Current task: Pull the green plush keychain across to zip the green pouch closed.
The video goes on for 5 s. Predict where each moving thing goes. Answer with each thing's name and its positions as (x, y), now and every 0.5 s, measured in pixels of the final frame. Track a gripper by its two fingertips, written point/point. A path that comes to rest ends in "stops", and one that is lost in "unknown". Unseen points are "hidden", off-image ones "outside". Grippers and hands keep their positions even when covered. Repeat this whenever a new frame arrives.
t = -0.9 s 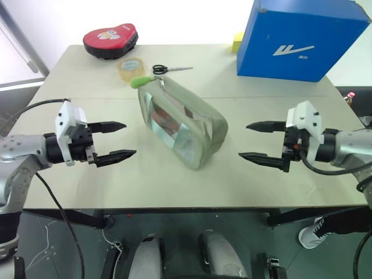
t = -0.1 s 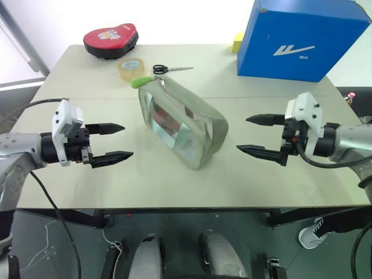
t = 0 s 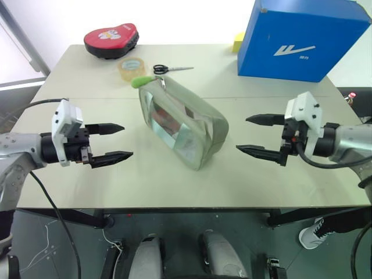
green pouch with clear window: (183, 122) (183, 122) (183, 122) (178, 123) (182, 130) (185, 138) (185, 141) stops
green plush keychain: (142, 81) (142, 81) (142, 81) (136, 81) (128, 100) (128, 117) (122, 125) (120, 126) (120, 126) (123, 125) (138, 120)
left gripper: (125, 128)/(134, 153) (124, 121)/(132, 147) (120, 103)/(126, 131) (114, 92)/(120, 121) (116, 107)/(123, 135) (120, 118)/(129, 147) (117, 115)/(125, 145) (116, 114)/(124, 144) (113, 113)/(123, 142) (108, 110)/(118, 134) (123, 104)/(133, 126)
right gripper: (245, 120)/(235, 146) (203, 99)/(192, 125) (175, 96)/(163, 117) (168, 105)/(161, 115) (188, 110)/(183, 120) (193, 123)/(189, 132) (187, 126)/(190, 146) (196, 115)/(201, 150) (225, 121)/(226, 151) (226, 130)/(221, 139) (224, 129)/(220, 137)

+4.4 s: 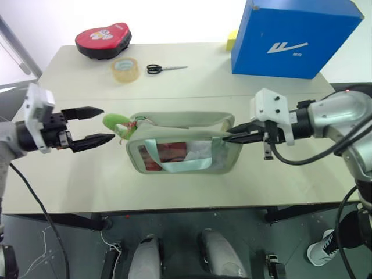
green plush keychain: (120, 126) (135, 121) (150, 115) (163, 111) (164, 110) (164, 109) (168, 108) (174, 102) (214, 105) (254, 133) (251, 154)
left gripper: (105, 111)/(116, 135) (120, 105)/(130, 128) (135, 99)/(144, 120) (131, 88)/(140, 109) (134, 119)/(140, 130) (137, 130)/(143, 137) (141, 128)/(147, 134) (142, 127)/(147, 134) (140, 128)/(145, 134) (139, 129)/(145, 136) (137, 126)/(143, 137)
right gripper: (226, 131)/(221, 139) (225, 129)/(220, 137) (223, 127)/(219, 136) (222, 126)/(217, 134) (222, 125)/(217, 133) (210, 102)/(208, 123) (174, 91)/(174, 119) (170, 99)/(168, 111) (208, 103)/(205, 110) (249, 127)/(245, 133) (250, 141)/(247, 148)

